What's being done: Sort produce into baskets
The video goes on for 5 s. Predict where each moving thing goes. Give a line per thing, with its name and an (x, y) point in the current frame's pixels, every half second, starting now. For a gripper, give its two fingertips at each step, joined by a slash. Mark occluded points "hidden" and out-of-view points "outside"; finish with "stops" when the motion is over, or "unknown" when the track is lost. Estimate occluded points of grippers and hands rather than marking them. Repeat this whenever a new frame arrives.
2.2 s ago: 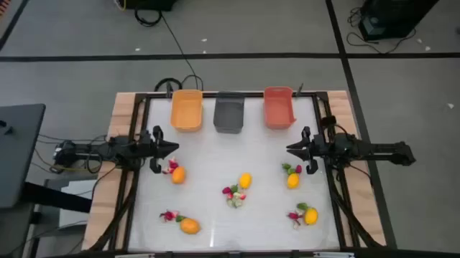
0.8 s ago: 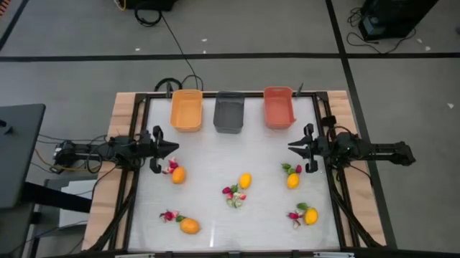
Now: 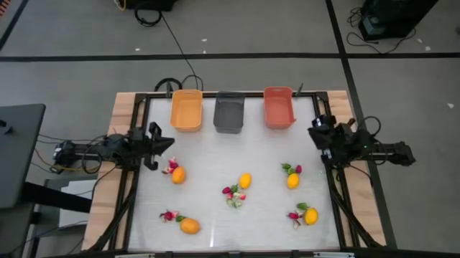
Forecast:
small orange fruit: (178, 175) (178, 175) (178, 175) (178, 175) (178, 175) (178, 175) hidden hidden hidden (184, 105) hidden
robot's left gripper: (175, 141)/(174, 142) (180, 135)/(180, 136) (188, 148)/(189, 152) (179, 162)/(184, 166) (170, 173)/(181, 180) (173, 171)/(184, 179) (177, 170)/(184, 176) (185, 141)/(193, 149) (185, 107)/(194, 114) (186, 101)/(194, 107) (185, 106)/(192, 112)
robot's right gripper: (307, 133)/(306, 129) (293, 124)/(294, 121) (290, 116)/(295, 112) (290, 115)/(295, 110) (291, 114)/(297, 108) (288, 117)/(294, 111) (287, 119)/(292, 113) (284, 125)/(287, 119) (280, 129)/(283, 123) stops

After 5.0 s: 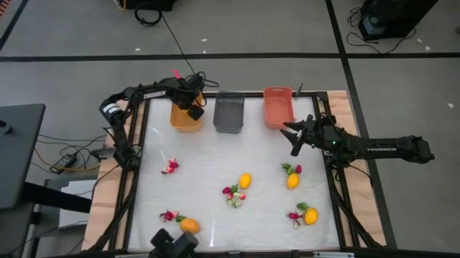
robot's left gripper: (185, 106)/(192, 112) (181, 102)/(191, 109) (189, 110)/(197, 120) (211, 124)/(216, 136) (223, 130)/(226, 142) (233, 147)/(235, 160) (233, 163)/(234, 176) stops
robot's right gripper: (280, 130)/(283, 123) (280, 129)/(284, 123) (279, 133)/(282, 126) (277, 148)/(279, 141) (278, 165)/(281, 159) (297, 185)/(299, 177) (301, 189)/(295, 178) (297, 188)/(291, 174) (295, 189)/(290, 179) (300, 189)/(293, 175) (294, 189)/(289, 178)

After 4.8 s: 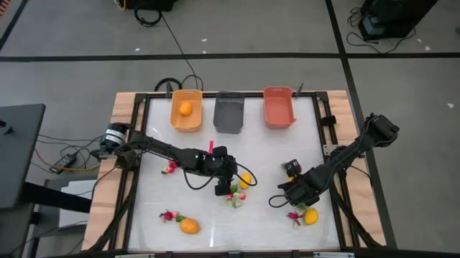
yellow lemon: (292, 181) (277, 181) (254, 175) (249, 171) hidden hidden hidden hidden hidden hidden hidden
robot's left gripper: (232, 165)/(233, 179) (236, 158)/(238, 171) (247, 164)/(249, 179) (249, 161)/(253, 176) (249, 160)/(252, 170) (218, 129)/(223, 138) (188, 111)/(193, 118) (183, 115)/(189, 123) (179, 111)/(189, 121) (207, 132)/(213, 145) (221, 154)/(226, 167)
robot's right gripper: (298, 188)/(291, 176) (276, 187)/(274, 175) (256, 181)/(255, 169) (249, 177)/(248, 165) (249, 176)/(248, 160) (264, 169)/(269, 156) (260, 177)/(264, 163) (251, 184)/(252, 170) (249, 182)/(247, 168) (247, 188)/(243, 174) (244, 185)/(242, 174)

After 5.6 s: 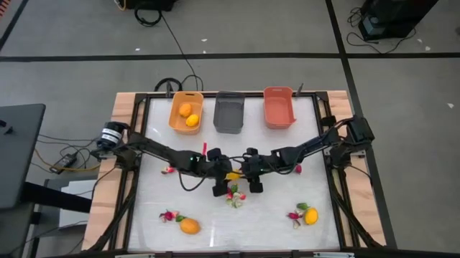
yellow lemon: (233, 175) hidden hidden hidden (181, 120) (180, 119) (179, 123) stops
robot's left gripper: (228, 167)/(231, 180) (231, 167)/(234, 181) (231, 169)/(233, 177) (222, 143)/(226, 152) (197, 114)/(203, 121) (185, 113)/(192, 118) (182, 111)/(193, 120) (195, 164)/(198, 177) (193, 206)/(194, 221) (188, 217)/(188, 232) (194, 220)/(192, 234)
robot's right gripper: (240, 177)/(240, 170) (239, 175)/(239, 168) (245, 178)/(245, 170) (245, 183)/(245, 176) (245, 185)/(245, 177) (242, 187)/(243, 179) (236, 184)/(237, 176) (237, 183)/(238, 176) (236, 185)/(237, 177) (238, 190)/(238, 181) (242, 194)/(242, 185)

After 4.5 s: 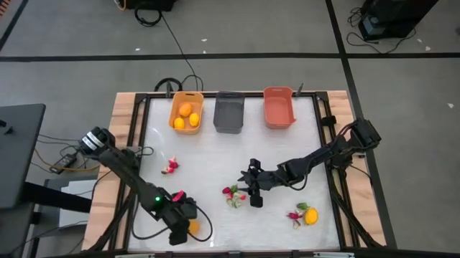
large orange fruit: (189, 226) (192, 226) (200, 193) hidden (193, 104) stops
robot's left gripper: (188, 217)/(188, 232) (194, 220)/(192, 234) (198, 183)/(200, 195) (192, 122)/(198, 132) (191, 99)/(198, 106) (188, 102)/(197, 111) (191, 92)/(199, 101) (208, 111)/(214, 122) (230, 139)/(233, 152) (232, 145)/(235, 158) (232, 147)/(235, 160)
robot's right gripper: (238, 190)/(238, 181) (242, 194)/(242, 185) (245, 191)/(246, 182) (253, 178)/(256, 169) (258, 170)/(262, 161) (262, 168)/(265, 159) (287, 183)/(290, 175) (308, 200)/(310, 190) (322, 219)/(318, 204) (321, 221)/(316, 207) (314, 223)/(308, 210)

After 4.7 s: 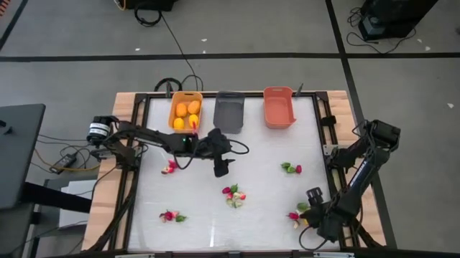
yellow lemon: (310, 217) (305, 220) hidden (300, 215) (277, 180) (261, 168) (255, 169) (253, 168) (230, 137) (200, 118) (192, 115)
robot's left gripper: (232, 147)/(235, 160) (233, 147)/(235, 160) (234, 150)/(236, 163) (239, 158)/(241, 171) (249, 159)/(250, 173) (256, 160)/(255, 175) (258, 163)/(256, 178) (257, 165)/(255, 176) (232, 132)/(234, 142) (194, 112)/(198, 119) (189, 113)/(194, 121)
robot's right gripper: (318, 222)/(312, 208) (311, 225)/(305, 211) (308, 226)/(304, 214) (306, 223)/(305, 212) (276, 183)/(279, 173) (258, 175)/(261, 164) (254, 176)/(257, 164) (254, 180)/(257, 165) (268, 171)/(273, 159) (269, 175)/(273, 163) (268, 177)/(272, 165)

